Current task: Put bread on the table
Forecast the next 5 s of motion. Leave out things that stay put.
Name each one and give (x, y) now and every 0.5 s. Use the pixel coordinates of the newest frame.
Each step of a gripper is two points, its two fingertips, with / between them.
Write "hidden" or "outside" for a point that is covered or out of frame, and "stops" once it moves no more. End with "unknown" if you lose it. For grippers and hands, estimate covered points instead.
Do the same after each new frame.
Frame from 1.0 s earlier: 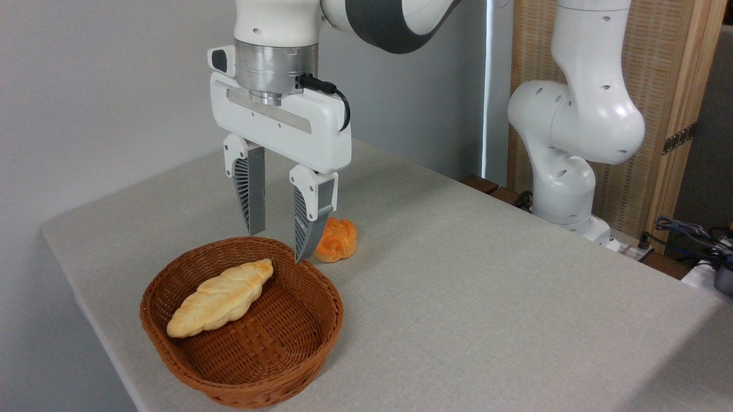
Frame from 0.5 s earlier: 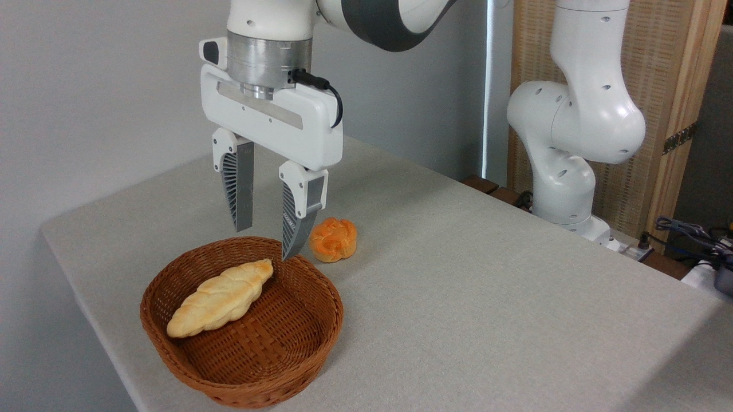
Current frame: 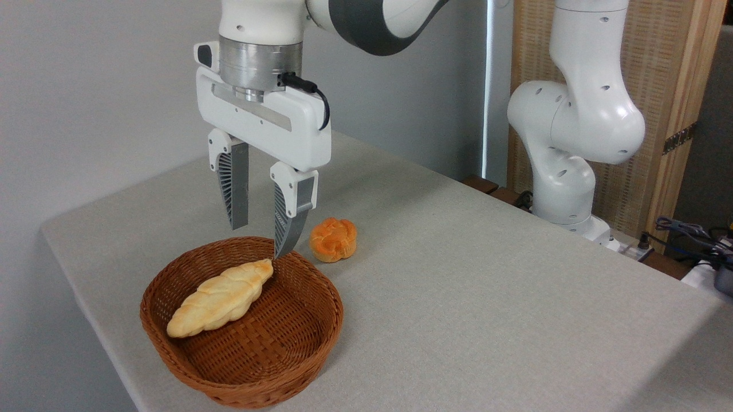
long braided bread loaf: (220, 298) (220, 298) (220, 298) (220, 298) (220, 298) (220, 298) (221, 300) (220, 285) (265, 248) (348, 233) (373, 237)
robot gripper: (237, 228)/(276, 259) (228, 254)/(266, 285) (209, 270)/(245, 302) (204, 274)/(240, 306) (208, 277)/(241, 310) (212, 282)/(240, 312) (216, 285)/(235, 308) (216, 268)/(234, 289) (261, 228)/(282, 247) (340, 216)/(362, 235) (364, 220)/(385, 238)

